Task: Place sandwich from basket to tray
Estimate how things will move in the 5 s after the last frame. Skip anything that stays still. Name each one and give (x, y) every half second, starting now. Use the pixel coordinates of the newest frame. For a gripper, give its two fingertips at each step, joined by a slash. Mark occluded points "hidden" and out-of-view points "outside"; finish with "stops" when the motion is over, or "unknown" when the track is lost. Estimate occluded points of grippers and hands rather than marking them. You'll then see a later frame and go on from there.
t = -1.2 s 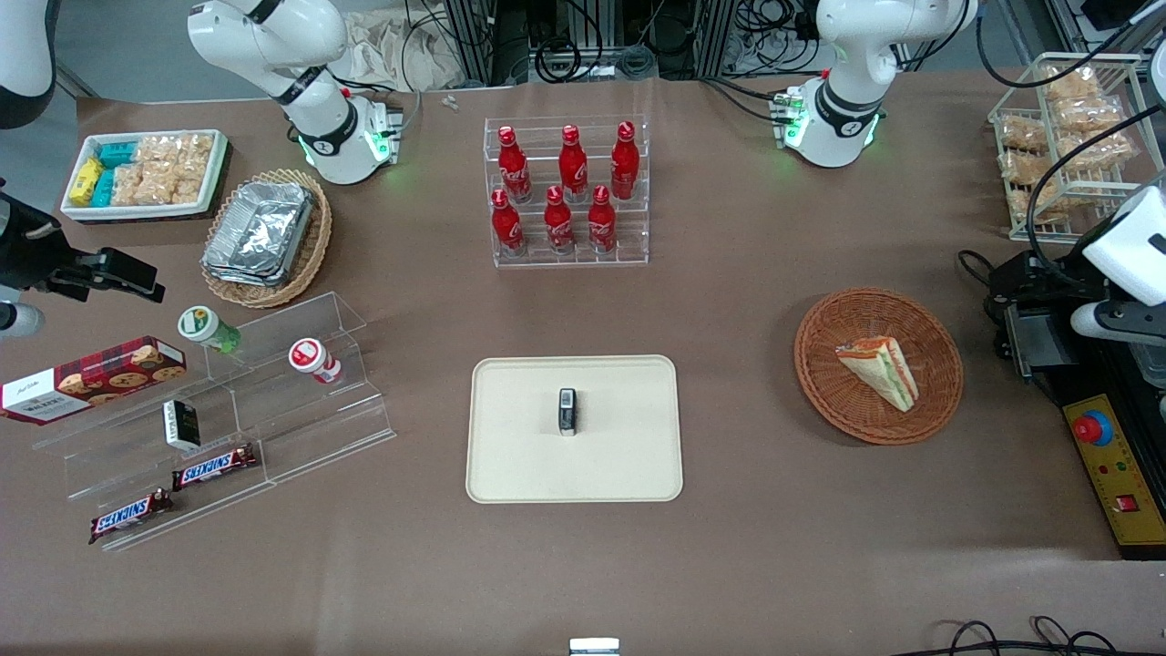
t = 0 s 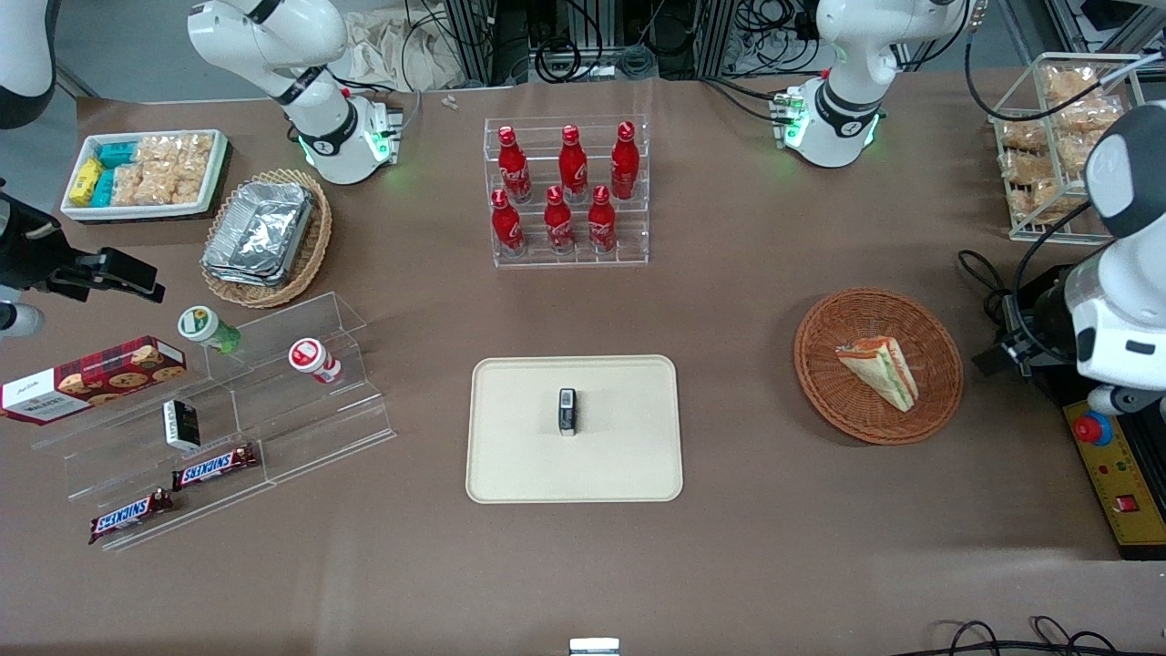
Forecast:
gripper: (981, 366)/(1038, 333) (933, 402)/(962, 354) (894, 398)/(917, 350) (876, 393)/(899, 348) (873, 382)/(895, 338) (891, 374)/(917, 327) (882, 363)/(910, 321) (883, 364)/(908, 323) (876, 373)/(900, 333) (875, 377)/(893, 344) (875, 379)/(884, 365)

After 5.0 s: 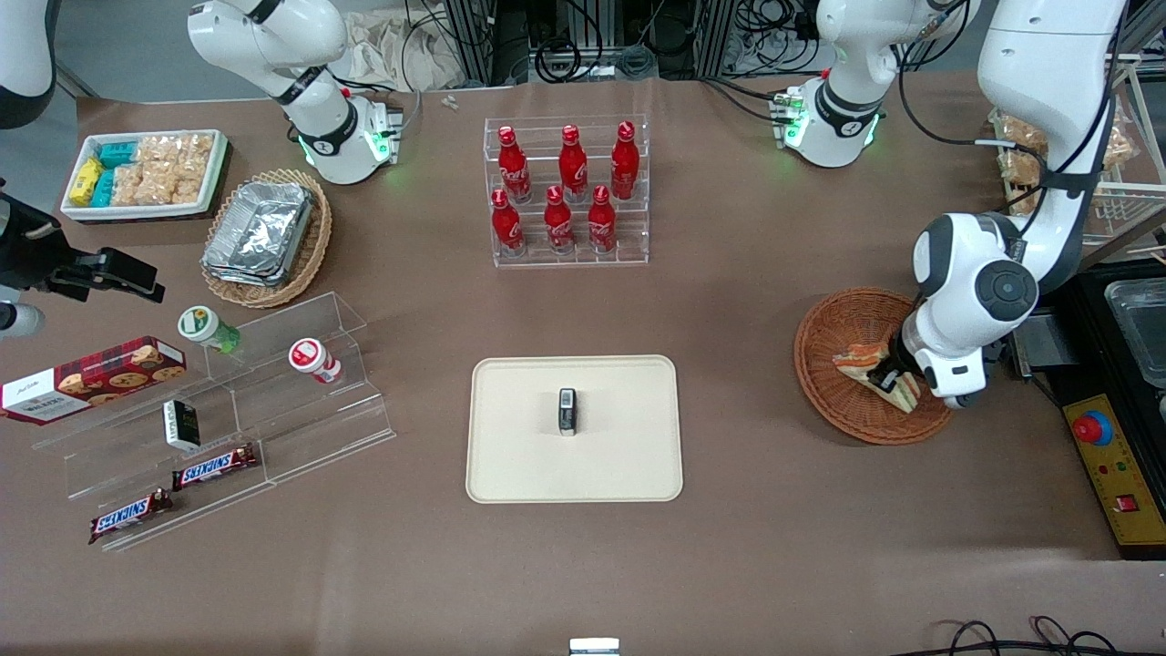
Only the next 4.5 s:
wrapped triangular sandwich: (882, 375) (887, 363) (838, 343) (715, 372) (664, 407) (655, 417) stops
gripper: (876, 378)/(885, 363) (884, 364)/(892, 355) (839, 337)/(852, 331) (708, 352)/(720, 351) (653, 395)/(663, 395) (645, 406)/(656, 406) (631, 415)/(673, 414) (666, 410)/(725, 398) (816, 359)/(882, 343) (913, 318)/(983, 316)

